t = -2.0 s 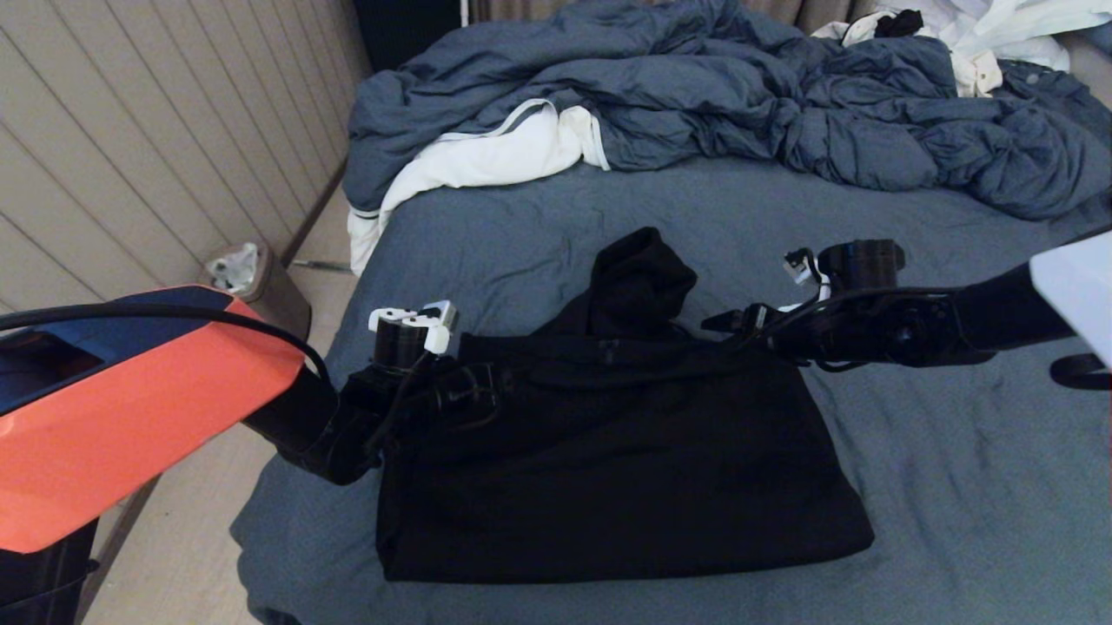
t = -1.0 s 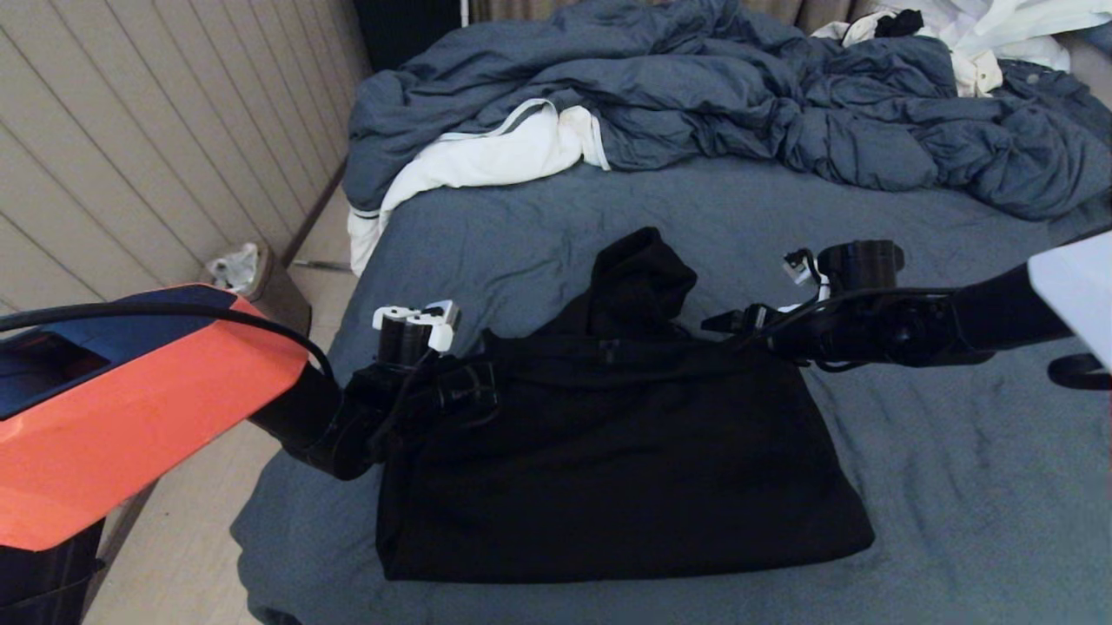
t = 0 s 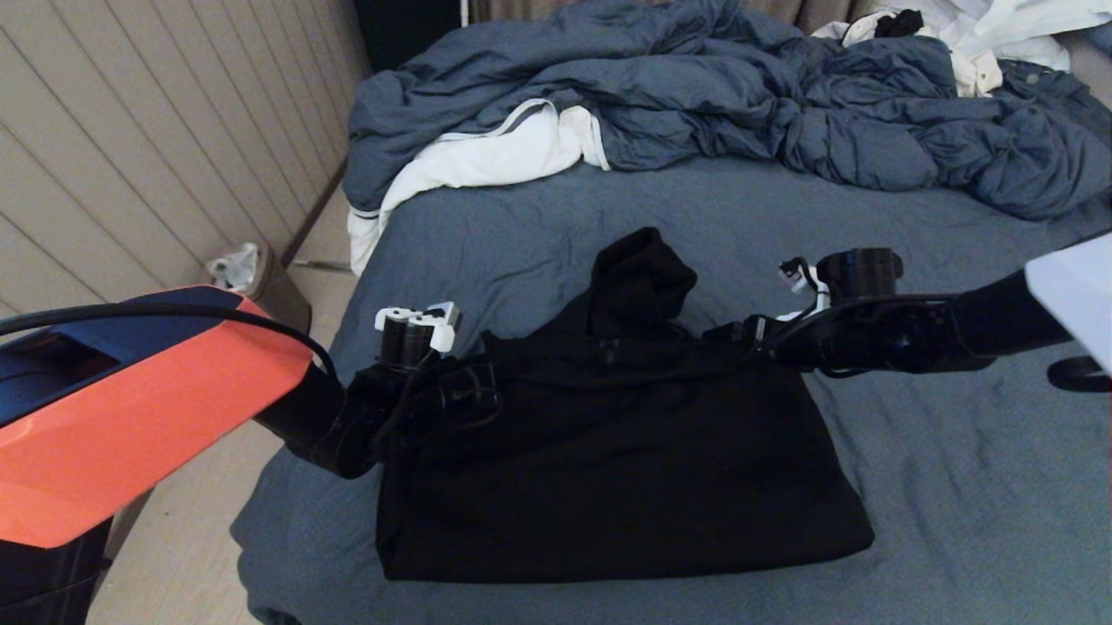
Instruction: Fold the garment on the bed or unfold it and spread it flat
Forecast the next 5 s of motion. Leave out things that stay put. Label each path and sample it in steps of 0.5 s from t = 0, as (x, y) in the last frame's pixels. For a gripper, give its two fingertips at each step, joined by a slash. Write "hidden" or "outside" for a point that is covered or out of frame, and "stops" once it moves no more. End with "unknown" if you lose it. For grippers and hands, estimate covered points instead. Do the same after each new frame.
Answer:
black zip-up hoodie: (622, 443) (622, 443) (622, 443) (622, 443) (622, 443) (622, 443) (622, 442) (622, 441) (623, 444) (627, 459) (626, 468)
robot's left gripper: (500, 374)/(503, 374) (501, 376)/(503, 376) (501, 378)/(503, 378) (501, 380)/(504, 380) (501, 381)/(504, 380) (502, 380)/(504, 380) (502, 381)/(504, 381) (493, 372)/(496, 372) (472, 367)/(474, 367) (462, 438)/(465, 438) (479, 526)/(482, 528)
robot's right gripper: (705, 342)/(757, 357) (713, 357)/(767, 364) (713, 358)/(766, 365) (712, 356)/(765, 364) (715, 359)/(771, 365) (721, 363)/(764, 367) (741, 354)/(743, 355) (743, 346)/(745, 346) (766, 348)/(769, 348) (816, 406)/(819, 406) (859, 497)/(862, 496)

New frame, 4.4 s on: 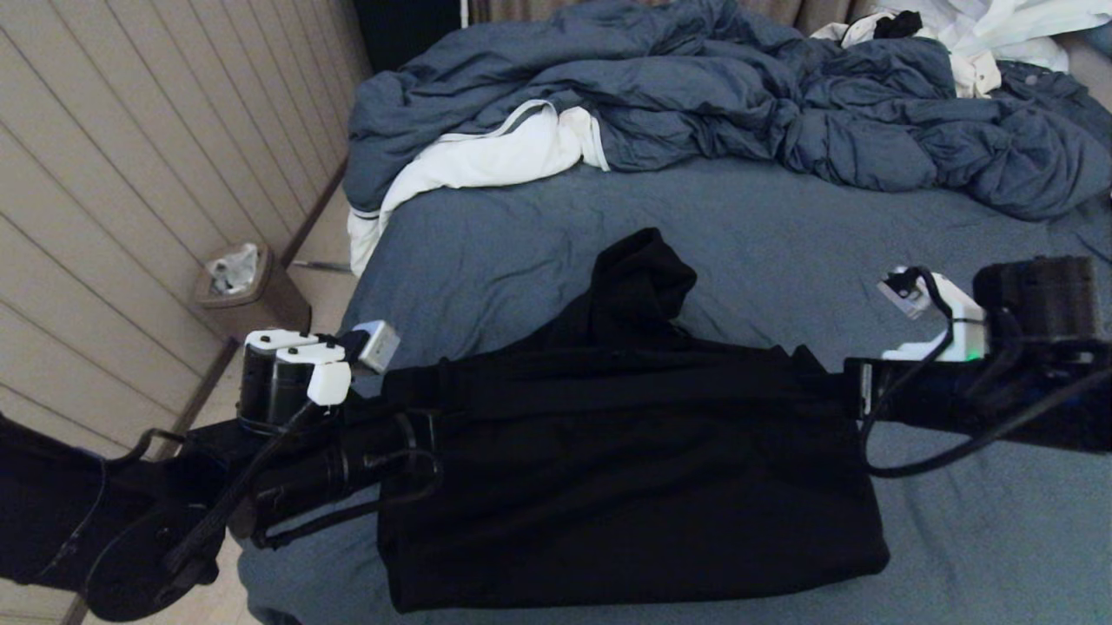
black zip-up hoodie: (627, 457) (627, 466) (626, 475) stops
robot's left gripper: (460, 417)/(463, 417) (478, 513)/(480, 514) (483, 544)/(488, 546) (456, 541)/(506, 561) (422, 502)/(488, 523) (384, 428)/(453, 427) (427, 401)/(440, 399) (434, 370)/(436, 370) (421, 367)/(423, 366) (413, 367)/(414, 366) (410, 368)/(411, 367)
robot's right gripper: (805, 389)/(808, 389) (855, 482)/(858, 481) (861, 520)/(871, 518) (843, 536)/(893, 524) (837, 510)/(903, 495) (828, 459)/(891, 449) (738, 433)/(799, 423) (645, 425)/(717, 416) (627, 428)/(701, 415) (624, 428)/(669, 418) (627, 421)/(629, 420)

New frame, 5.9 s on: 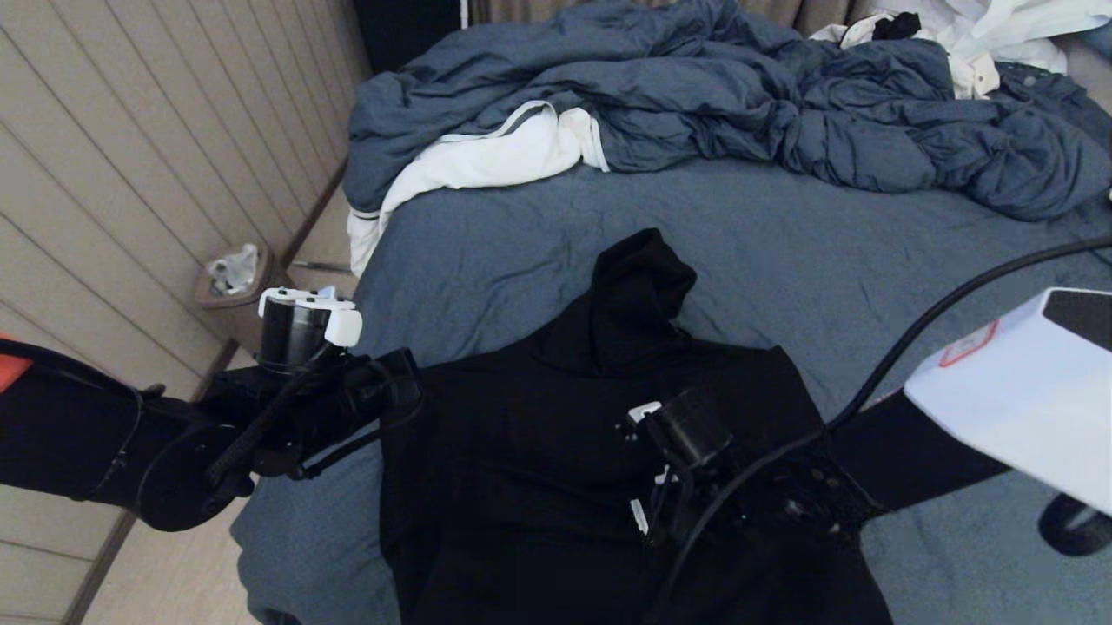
robot's left gripper: (408, 372)/(410, 371) (406, 371)/(407, 370) (400, 367)/(402, 367) (425, 380)/(426, 379) (487, 404)/(489, 404) (505, 421)/(506, 421) (500, 421)/(502, 420) (498, 420)/(500, 420) (494, 417)/(495, 417) (489, 410)/(491, 410) (477, 390)/(479, 390)
robot's right gripper: (652, 515)/(654, 514) (663, 578)/(665, 577) outside (689, 510)/(691, 508) (667, 484)/(670, 483) (664, 498)/(666, 497) (670, 522)/(673, 521) (698, 583)/(700, 582) outside outside outside

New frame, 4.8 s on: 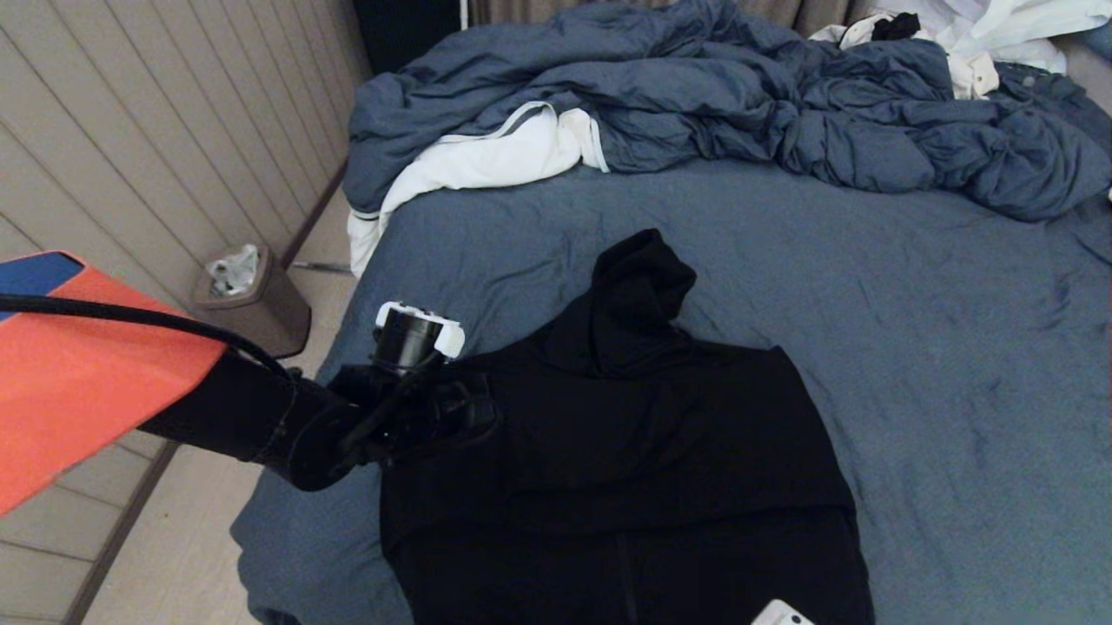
robot's left gripper: (484, 401)/(486, 400) (472, 389)/(474, 389) (510, 404)/(512, 404) (605, 408)/(607, 408) (640, 430)/(686, 438) (635, 414)/(703, 429) (624, 415)/(695, 436) (612, 409)/(664, 421) (636, 404)/(639, 405) (559, 329)/(562, 329) (383, 302)/(386, 301)
robot's right gripper: outside (737, 567)/(740, 566) (696, 424)/(698, 423) (748, 405)/(751, 405) (814, 401)/(817, 402) (821, 404)/(823, 404) (815, 406)/(818, 407) (811, 412)/(814, 413) stops

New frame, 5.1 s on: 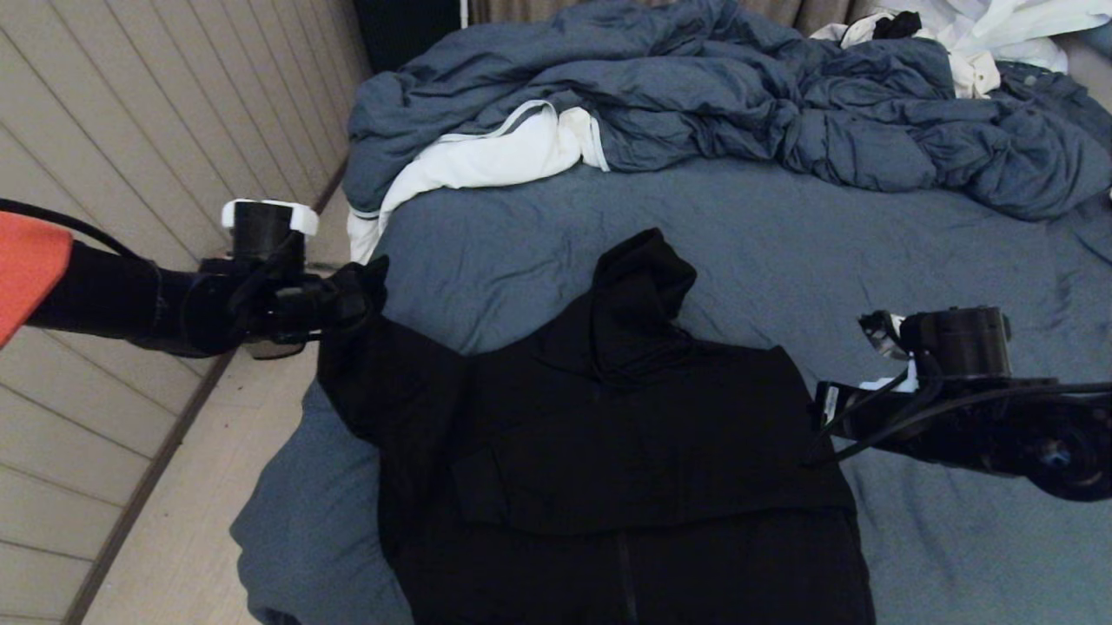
robot's left gripper: (344, 302)/(347, 301) (241, 315)/(244, 313) (195, 326)/(198, 324) (171, 345)/(200, 327) (141, 353)/(193, 321) (225, 371)/(263, 347) (306, 363)/(307, 362) (331, 373)/(332, 372) (325, 381)/(326, 380) (327, 386)/(328, 385) (329, 390)/(331, 390)
robot's right gripper: (810, 417)/(813, 418) (806, 421)/(809, 421) (802, 424)/(804, 425) (800, 428)/(802, 428) (799, 427)/(802, 427) (800, 426)/(802, 426) (779, 428)/(782, 428) (683, 409)/(685, 409) (585, 452)/(588, 451) (524, 484)/(559, 463) (502, 500)/(558, 464)

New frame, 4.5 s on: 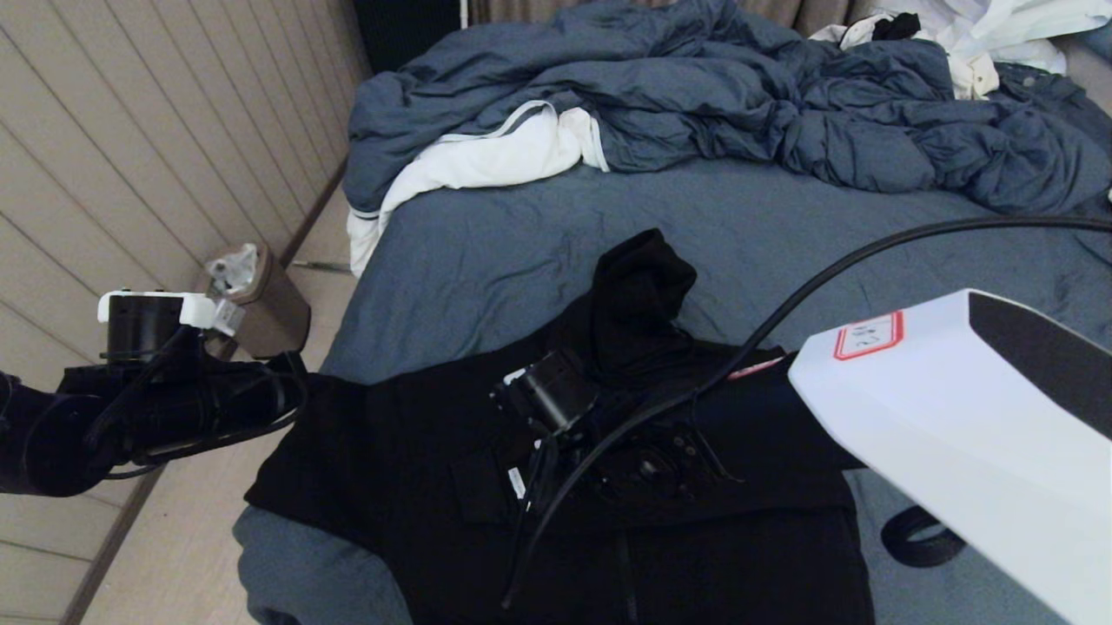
black zip-up hoodie: (591, 490) (591, 490) (591, 490) (591, 490) (591, 490) (591, 489) (592, 487) (593, 484) (604, 477) (626, 472) (635, 472)
robot's right gripper: (522, 485)/(559, 463) (501, 501)/(558, 465) (504, 512)/(555, 474) (509, 510)/(560, 472) (512, 509)/(561, 471) (535, 486)/(538, 483) (550, 453)/(554, 451) (656, 363)/(661, 362) (822, 317)/(827, 316) (933, 304)/(939, 303) (992, 285)/(997, 285)

